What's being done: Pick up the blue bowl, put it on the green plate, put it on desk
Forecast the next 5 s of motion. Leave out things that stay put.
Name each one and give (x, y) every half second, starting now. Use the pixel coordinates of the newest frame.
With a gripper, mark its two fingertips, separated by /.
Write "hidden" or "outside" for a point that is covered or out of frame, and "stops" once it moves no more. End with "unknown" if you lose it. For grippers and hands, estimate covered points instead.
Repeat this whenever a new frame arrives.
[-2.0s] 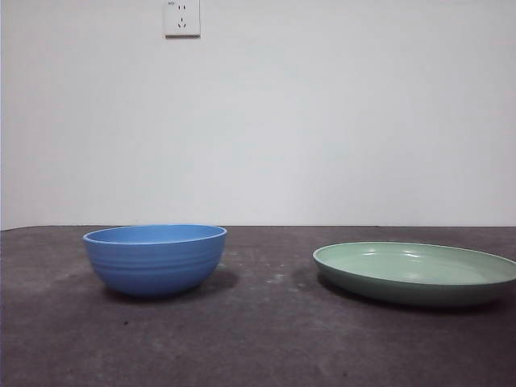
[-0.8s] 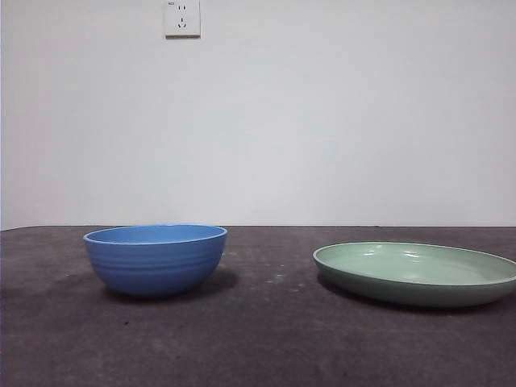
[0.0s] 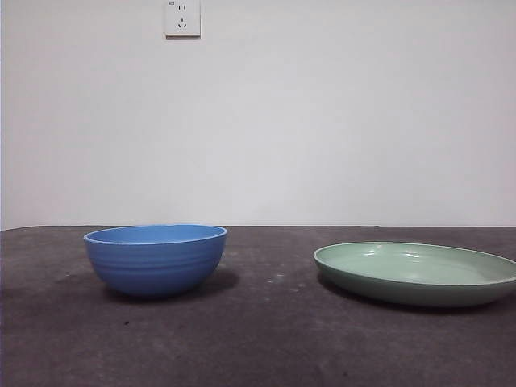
blue bowl: (155, 260) (155, 260) (155, 260) (155, 260) (159, 247) (203, 173) (321, 136) (380, 221) (402, 246) (405, 250) (406, 250)
left gripper: outside outside (61, 161)/(118, 146) (76, 237)/(131, 229) (94, 239)/(115, 238) (141, 164)/(157, 165) (262, 135)/(271, 132) (321, 214)/(329, 213) (338, 241)/(348, 239) (332, 215)/(364, 210) (283, 69)/(315, 55)

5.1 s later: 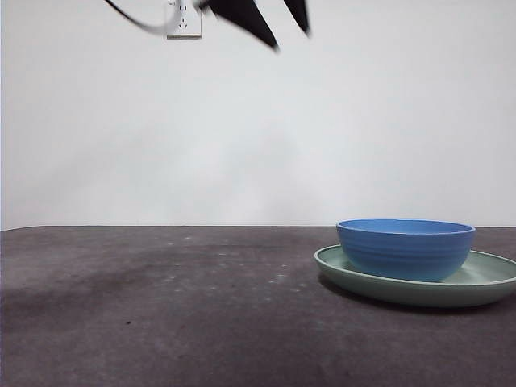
blue bowl: (406, 250) (406, 250) (406, 250) (406, 250) (406, 250) (406, 250) (405, 250) (389, 232) (342, 195) (256, 211) (253, 247)
green plate: (417, 274) (417, 274) (417, 274) (417, 274) (417, 274) (417, 274) (417, 274) (402, 256) (357, 219) (266, 236) (261, 272)
left gripper: (277, 49)/(308, 34) outside outside (135, 62)/(163, 27) (156, 107)/(184, 74) (156, 107)/(184, 74) (155, 108)/(183, 75) stops
right gripper: outside outside outside outside outside (497, 173)/(514, 181) (478, 270)/(514, 278) (471, 253)/(483, 256) (428, 209)/(438, 213) (343, 226)/(353, 229) (335, 263)/(349, 269)

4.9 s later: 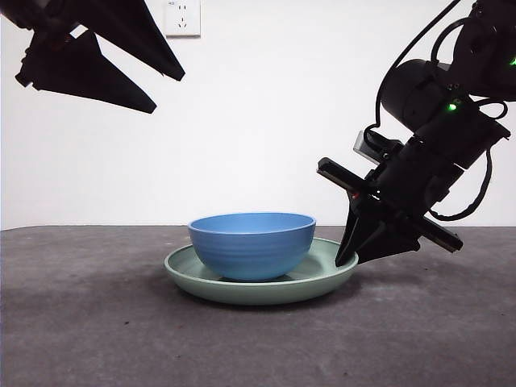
left gripper: (154, 110)/(182, 77) (151, 113)/(180, 81) (149, 116)/(178, 83) (147, 118)/(176, 85) (152, 113)/(169, 93) (156, 107)/(164, 98) (149, 94)/(157, 85) (122, 44)/(130, 35) outside outside outside
right gripper: (338, 264)/(347, 267) (346, 222)/(372, 239) (397, 112)/(423, 138) (422, 63)/(448, 93) (430, 70)/(446, 87) (435, 75)/(443, 83) stops

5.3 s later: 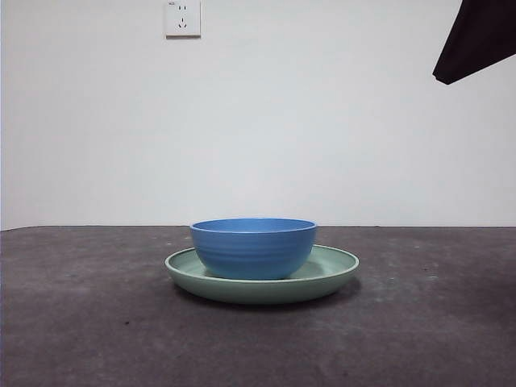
right gripper: (435, 75)/(443, 83) (435, 75)/(443, 83) (441, 61)/(450, 69) (467, 6)/(474, 15) outside outside outside outside outside outside outside

